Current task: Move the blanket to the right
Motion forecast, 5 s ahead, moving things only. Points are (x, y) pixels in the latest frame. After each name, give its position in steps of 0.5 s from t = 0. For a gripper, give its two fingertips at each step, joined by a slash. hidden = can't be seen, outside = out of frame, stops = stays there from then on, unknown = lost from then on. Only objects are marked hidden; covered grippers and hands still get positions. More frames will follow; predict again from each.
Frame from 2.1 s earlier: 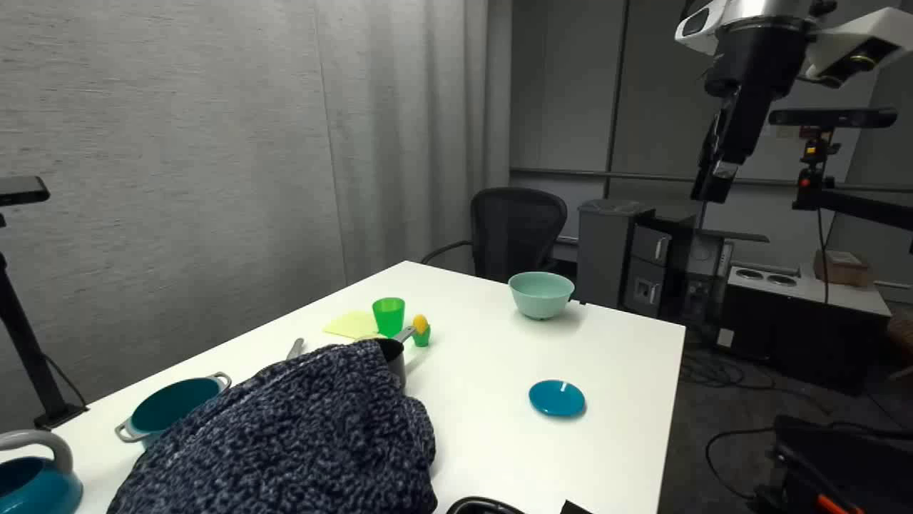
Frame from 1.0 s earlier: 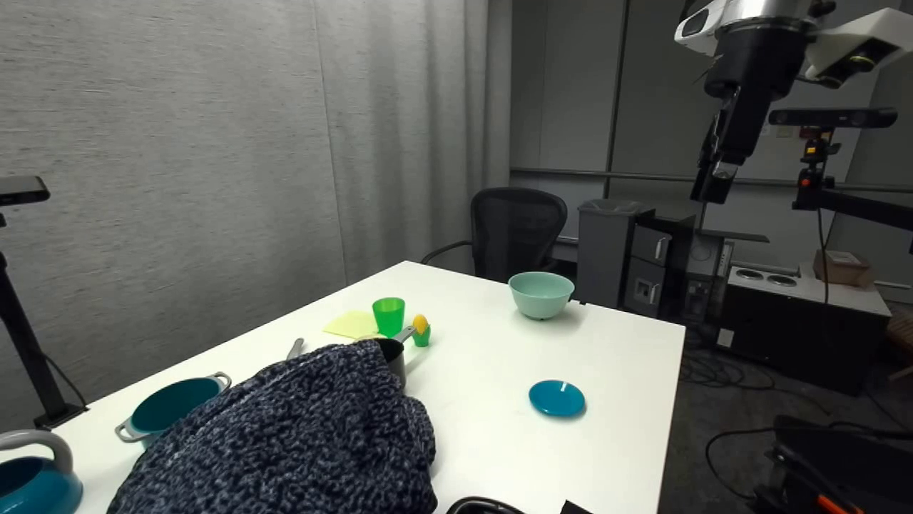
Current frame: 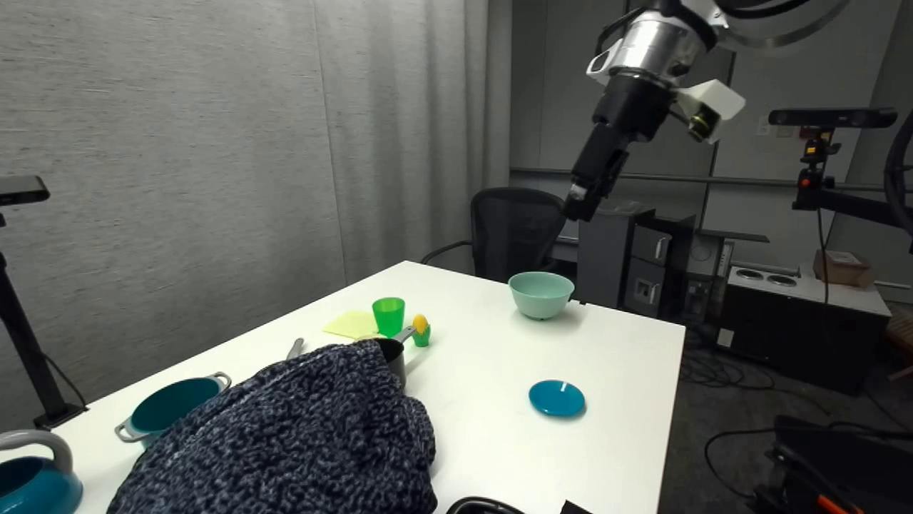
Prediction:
gripper: (583, 218)/(570, 218) (506, 244)/(485, 248) (505, 242)/(484, 245) (487, 248)/(464, 253) (400, 288)/(365, 295) (330, 337)/(286, 347) (327, 389)/(295, 401) (354, 393)/(349, 396) (399, 375)/(399, 375) (339, 344)/(339, 344) (257, 332)/(257, 332)

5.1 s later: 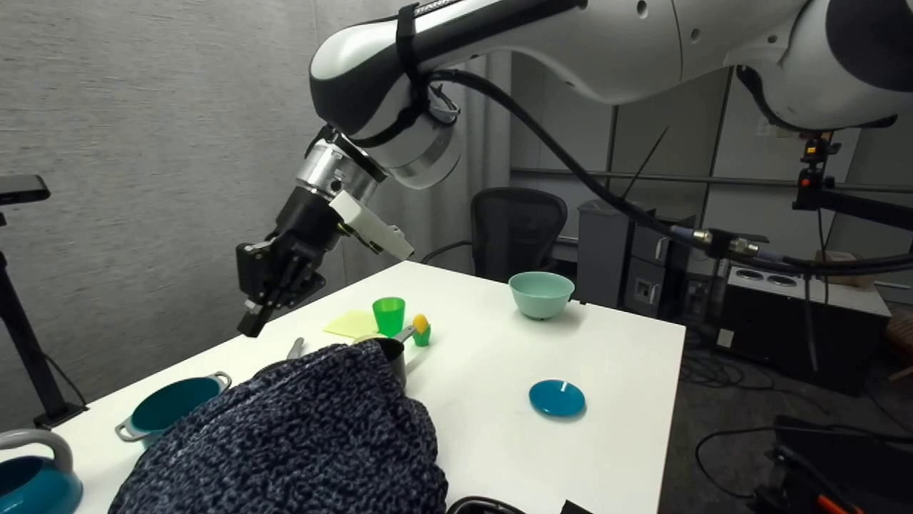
dark blue knitted blanket: (292, 448) (292, 448) (297, 449) (308, 448) (318, 447) (320, 448) (327, 450) (336, 449) (371, 439) (405, 430) (431, 423)
gripper: (250, 336)/(250, 336) (244, 404)/(243, 404) (274, 436)/(273, 437) (329, 408)/(329, 408) (351, 420)/(351, 420) (350, 419)/(350, 420) (365, 450)/(365, 450) (373, 444)/(373, 444) (410, 425)/(409, 426) (460, 407)/(460, 408) (467, 404)/(466, 404)

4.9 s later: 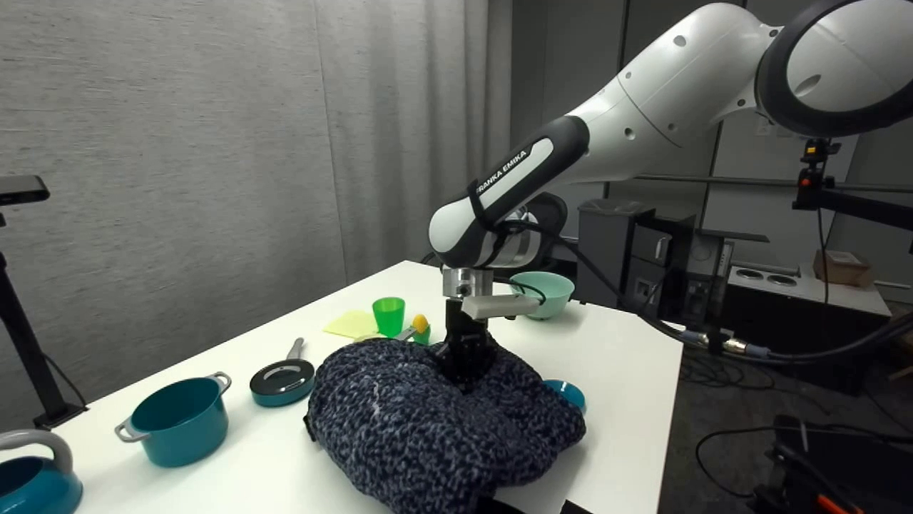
dark blue knitted blanket: (435, 421) (403, 435) (394, 438) (387, 440) (381, 442) (379, 441) (380, 440) (384, 441) (388, 442) (396, 441) (423, 434)
gripper: (469, 403)/(468, 404) (434, 413)/(434, 413) (414, 429)/(414, 429) (414, 428)/(414, 428) (414, 427)/(414, 427) (396, 399)/(396, 399) (338, 373)/(338, 373) (316, 480)/(316, 480) (312, 508)/(311, 508) (327, 490)/(327, 490) (363, 458)/(362, 458)

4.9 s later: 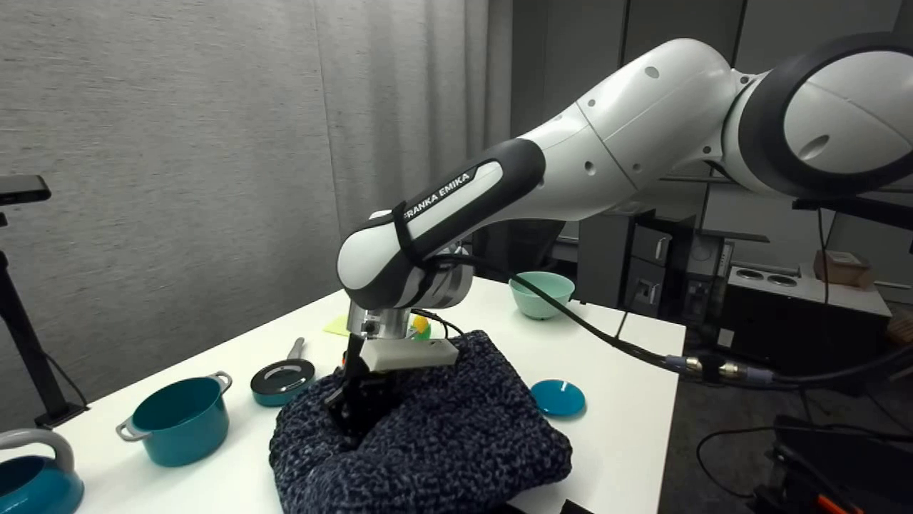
dark blue knitted blanket: (421, 435) (441, 427) (468, 423) (506, 421) (526, 417) (509, 417) (495, 418) (487, 418) (491, 416) (518, 406) (545, 397)
gripper: (359, 460)/(358, 460) (386, 451)/(385, 451) (415, 445)/(414, 445) (454, 434)/(454, 435) (474, 428)/(473, 428) (446, 440)/(445, 440) (421, 457)/(421, 457) (426, 435)/(426, 435) (382, 444)/(382, 445) (401, 509)/(401, 509) (440, 443)/(440, 443)

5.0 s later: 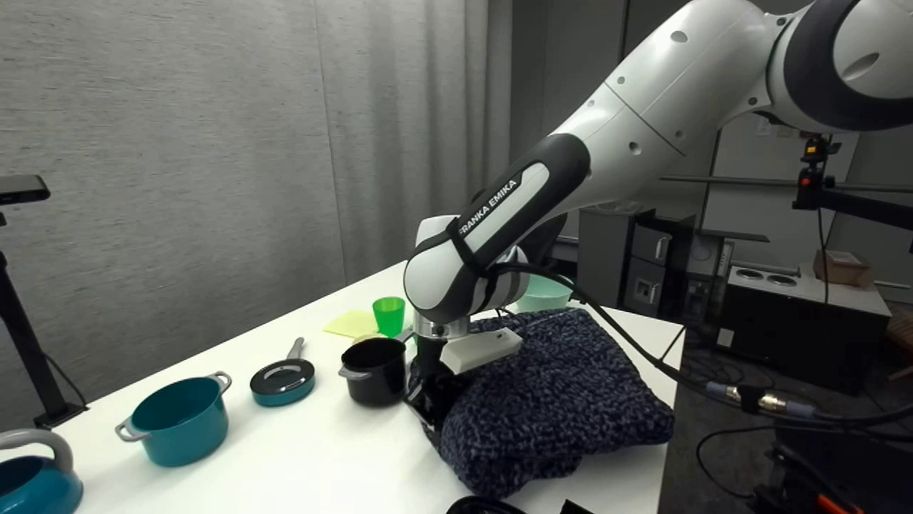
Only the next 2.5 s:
dark blue knitted blanket: (545, 397) (562, 394) (576, 393) (575, 392) (566, 391) (565, 391)
gripper: (440, 443)/(440, 443) (459, 426)/(459, 426) (482, 419)/(481, 419) (471, 406)/(470, 406) (461, 367)/(461, 368) (462, 326)/(459, 329)

